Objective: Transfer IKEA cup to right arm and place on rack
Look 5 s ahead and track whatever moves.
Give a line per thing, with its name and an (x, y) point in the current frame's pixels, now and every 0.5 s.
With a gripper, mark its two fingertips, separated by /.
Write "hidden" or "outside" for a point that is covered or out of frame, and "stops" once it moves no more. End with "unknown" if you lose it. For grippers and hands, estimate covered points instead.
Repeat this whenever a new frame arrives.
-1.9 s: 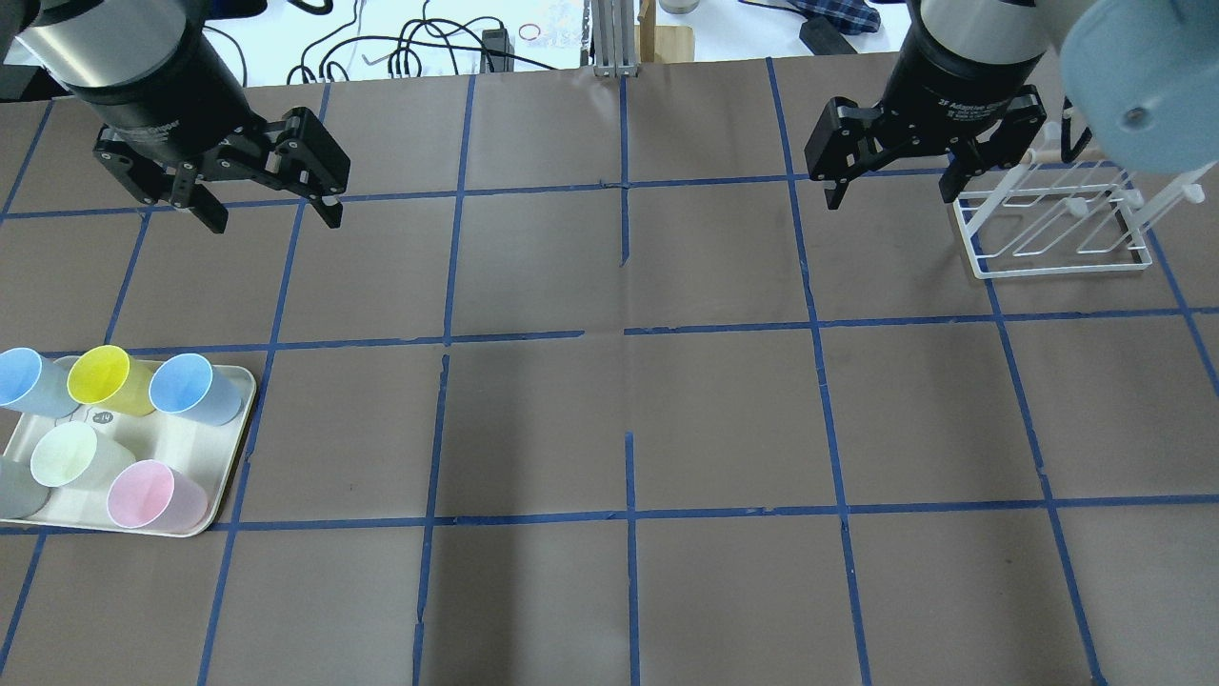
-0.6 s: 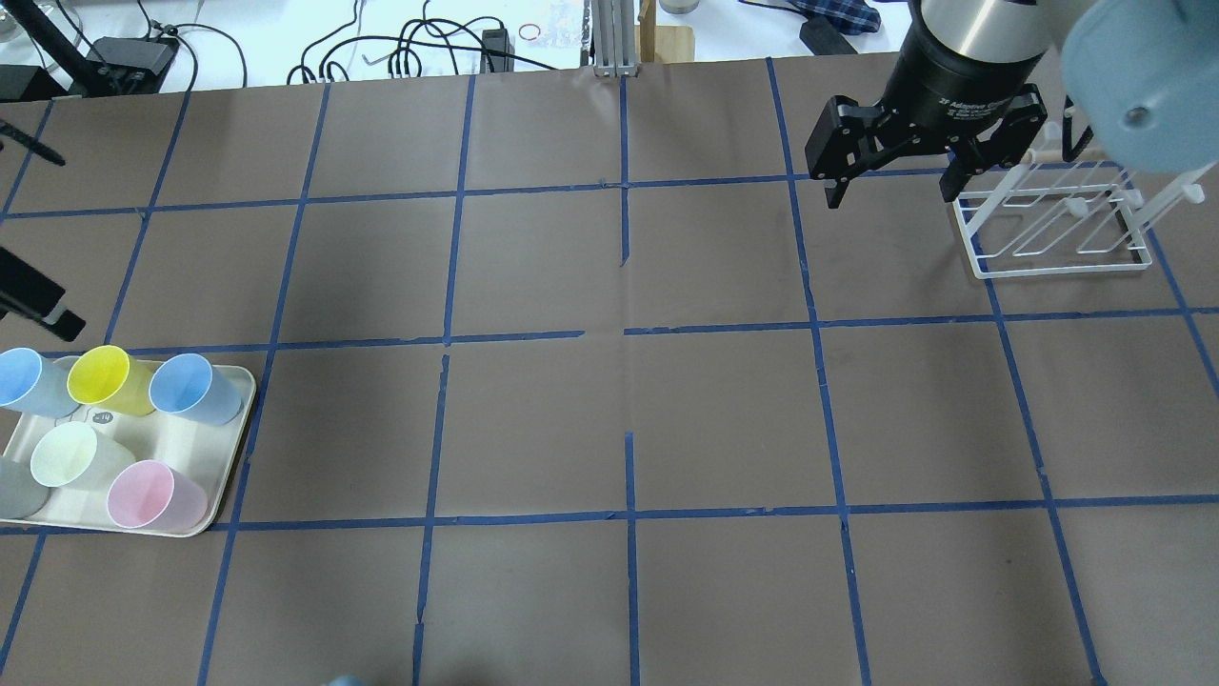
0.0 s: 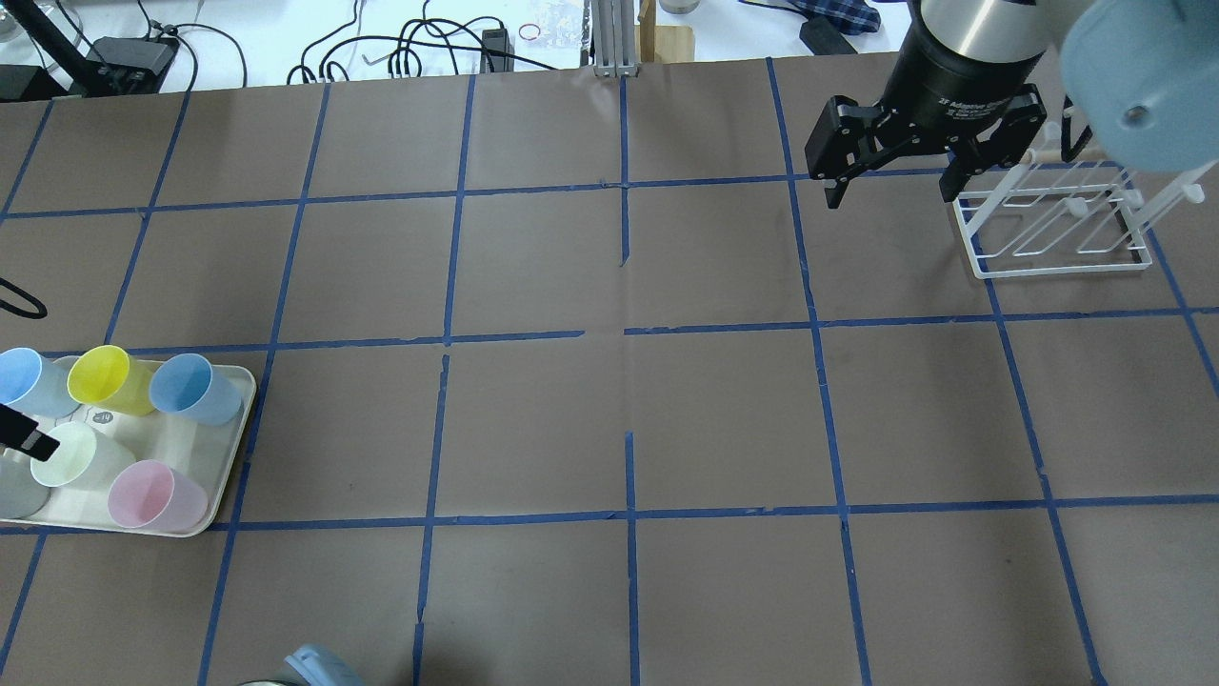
pink plastic cup: (158, 497) (158, 497) (158, 497) (158, 497) (158, 497) (158, 497) (158, 497) (159, 497) (157, 491) (128, 468) (175, 401)
robot's left gripper: outside/(49, 448) (4, 478)/(61, 502) (44, 471)/(101, 496) (73, 451)/(126, 480) (96, 451)/(140, 477) (106, 459)/(143, 480) (114, 468)/(150, 487) (120, 478)/(151, 493) (135, 485)/(137, 486) (98, 472)/(99, 473) (131, 394)/(132, 394)
robot's right gripper: (833, 200)/(939, 195) (833, 200)/(939, 195) (833, 200)/(938, 195) (833, 200)/(938, 195) (833, 200)/(938, 195) (833, 200)/(938, 195) (833, 200)/(938, 195) (833, 200)/(938, 195) (833, 200)/(938, 195) (836, 195)/(942, 191) (860, 171)/(964, 180)

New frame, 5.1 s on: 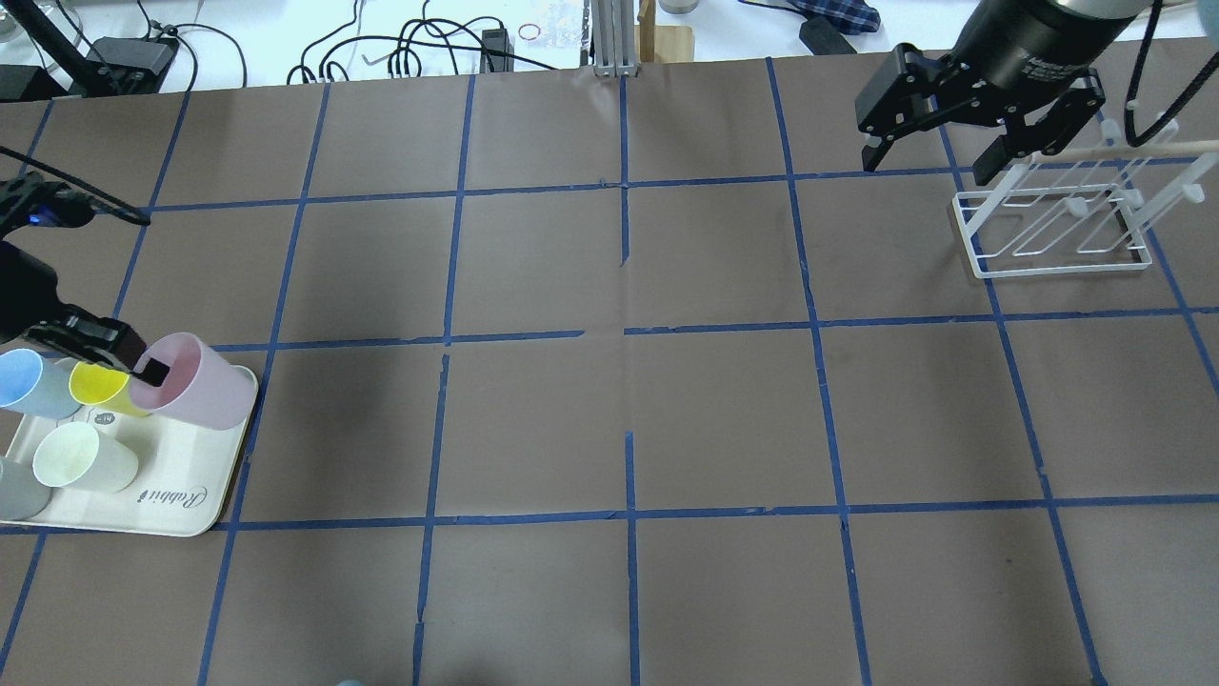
pink plastic cup: (194, 381) (420, 316) (601, 258) (710, 195) (748, 178) (799, 187) (808, 181) stops
robot's left gripper: (162, 379)/(163, 379) (395, 319)/(397, 318) (596, 280)/(597, 279) (689, 231)/(689, 228) (732, 218)/(731, 216) (777, 222)/(777, 220) (787, 218)/(787, 216) (787, 205)/(786, 202) stops
robot's right gripper: (868, 165)/(971, 179) (898, 150)/(988, 193) (911, 124)/(975, 199) (914, 76)/(953, 181) (939, 32)/(955, 158) (930, 46)/(939, 180) (916, 78)/(928, 217) (908, 88)/(919, 225) (893, 76)/(901, 213) (881, 74)/(888, 210) (854, 81)/(864, 214)

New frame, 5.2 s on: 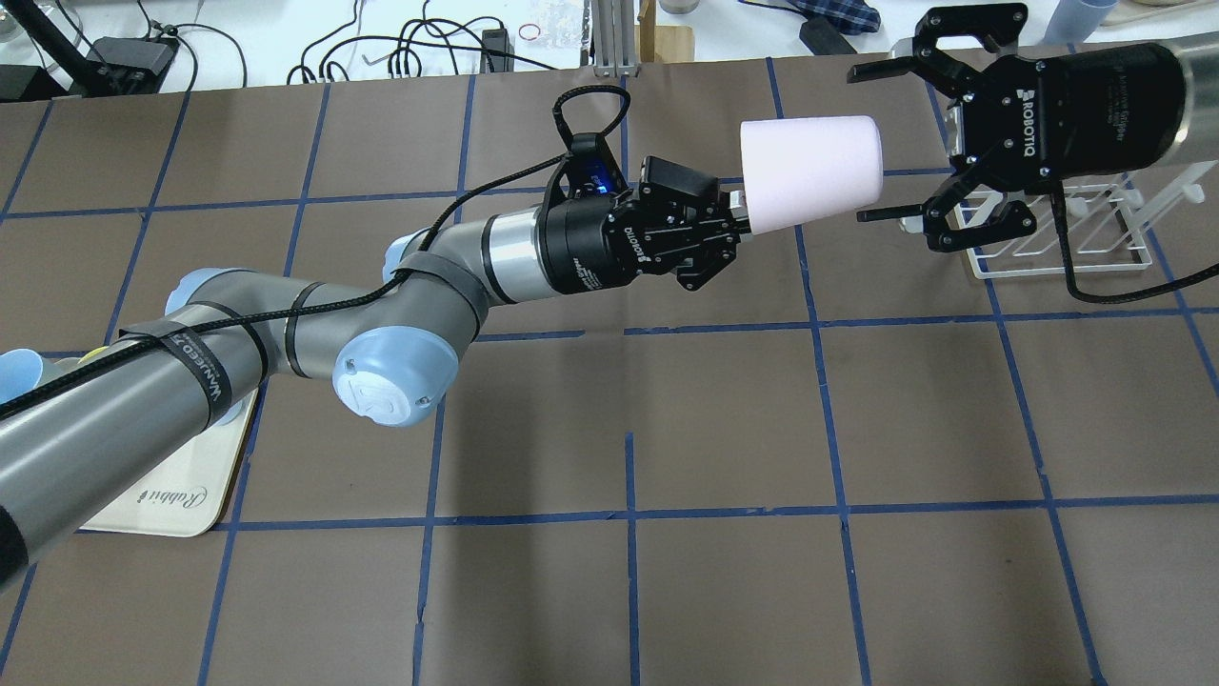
pink plastic cup: (810, 171) (810, 171) (808, 171) (804, 169) (804, 165) (814, 168) (840, 190) (912, 232) (999, 237) (1038, 220) (1078, 204)
robot's left gripper: (792, 209)/(792, 207) (792, 209)/(792, 207) (792, 210)/(792, 208) (792, 212)/(791, 209) (793, 214)/(792, 207) (765, 226)/(747, 157) (631, 232)/(627, 160) (543, 281)/(573, 234) (432, 270)/(490, 241) (292, 222)/(380, 212) (230, 216)/(333, 215)
robot's right gripper: (847, 79)/(856, 211) (839, 92)/(850, 217) (833, 100)/(845, 216) (828, 112)/(837, 205) (829, 110)/(838, 202) (833, 109)/(843, 200) (850, 131)/(870, 213) (908, 200)/(949, 256) (999, 209)/(1057, 237) (1055, 185)/(1118, 197) (1065, 181)/(1126, 190)

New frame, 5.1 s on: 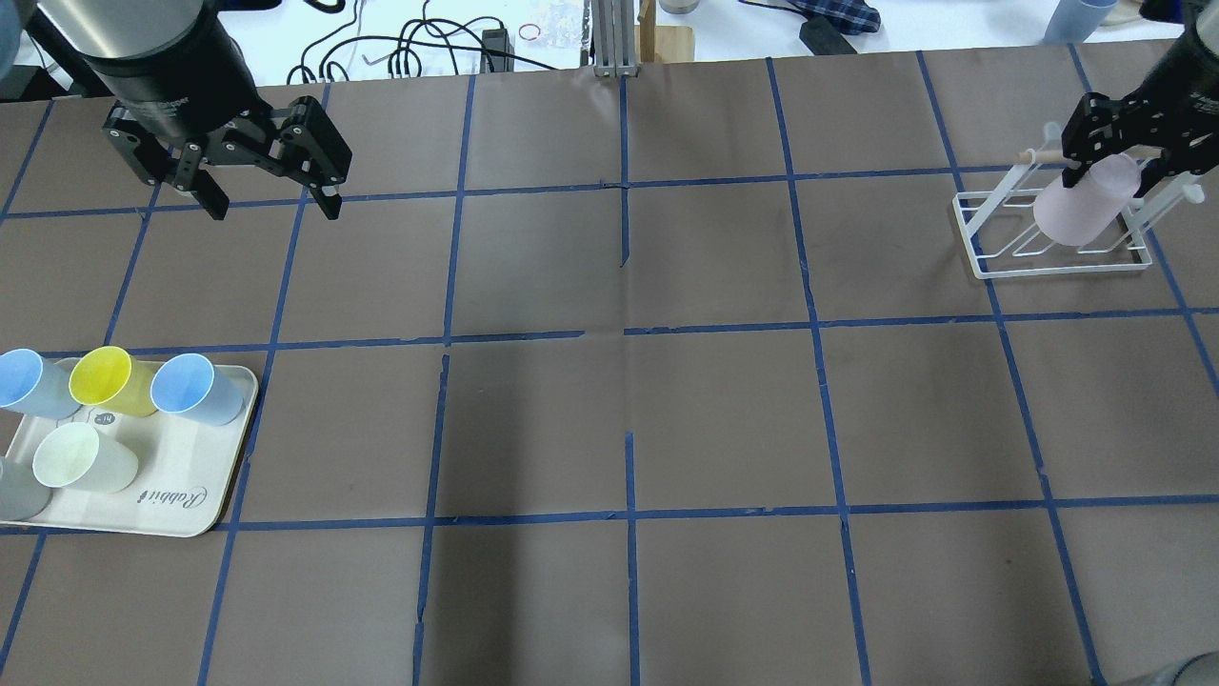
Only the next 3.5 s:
pink plastic cup: (1086, 200) (1086, 200) (1070, 214) (1059, 227) stops
robot's right gripper: (1066, 181)/(1127, 190) (1067, 181)/(1127, 190) (1058, 188)/(1117, 196) (1046, 183)/(1122, 194) (1037, 140)/(1127, 151) (927, 166)/(1027, 172) (862, 181)/(970, 181) (830, 186)/(935, 181)

